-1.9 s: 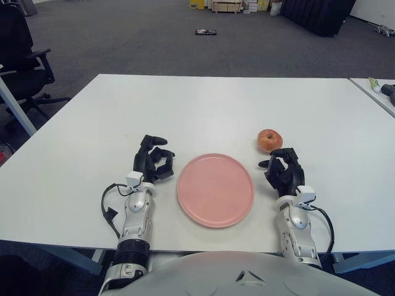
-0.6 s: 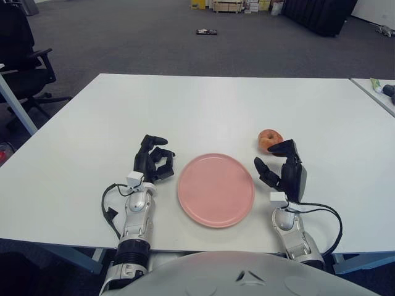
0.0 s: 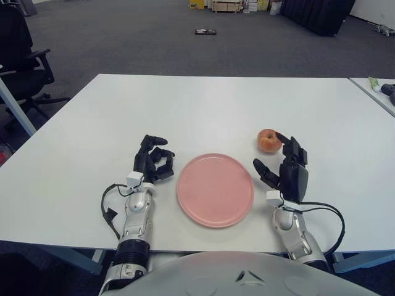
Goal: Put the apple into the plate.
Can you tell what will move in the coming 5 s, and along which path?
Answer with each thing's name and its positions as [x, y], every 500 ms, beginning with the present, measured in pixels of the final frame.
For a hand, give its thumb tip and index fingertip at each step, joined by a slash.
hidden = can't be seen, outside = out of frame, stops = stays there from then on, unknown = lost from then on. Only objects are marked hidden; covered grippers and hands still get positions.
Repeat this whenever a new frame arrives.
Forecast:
red apple: [270, 141] [270, 141] [270, 141] [269, 138] [269, 138] [273, 132] hidden hidden hidden hidden hidden
right robot hand: [254, 160]/[276, 133] [250, 152]/[279, 117] [246, 148]/[275, 109] [244, 146]/[266, 108] [244, 139]/[265, 104] [248, 135]/[266, 107] [251, 132]/[269, 113] [249, 132]/[268, 116] [252, 136]/[270, 121] [258, 137]/[271, 125] [262, 138]/[272, 128]

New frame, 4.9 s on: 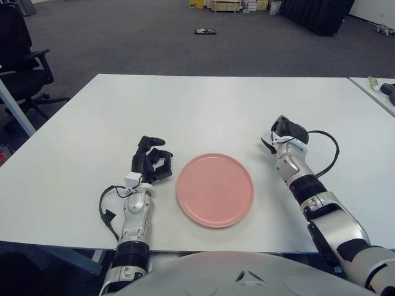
red apple: hidden [286, 135] [283, 135] [280, 134] [275, 129] [266, 130] [247, 147] [232, 163] [227, 171] [223, 178] [223, 180]
right robot hand: [262, 138]/[272, 129] [264, 135]/[273, 126] [264, 133]/[274, 124] [263, 131]/[273, 121] [259, 128]/[268, 116] [252, 136]/[257, 119] [236, 159]/[235, 139] [224, 180]/[217, 159] [219, 190]/[211, 170] [215, 198]/[207, 179] [215, 200]/[206, 180]

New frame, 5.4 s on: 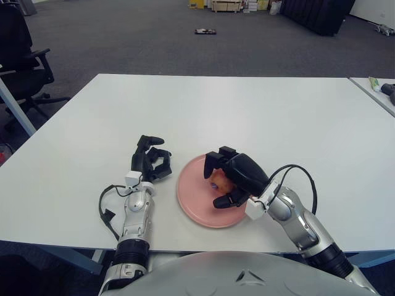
red apple: [223, 181] [225, 180] [226, 181] [222, 181] [217, 179] stops
right robot hand: [214, 202]/[206, 178] [213, 195]/[200, 151] [220, 186]/[208, 128] [238, 172]/[231, 119] [261, 154]/[262, 114] [275, 143]/[277, 119] [268, 146]/[268, 135] [261, 151]/[264, 146] [264, 153]/[263, 149] [269, 152]/[265, 150] [271, 152]/[266, 150]

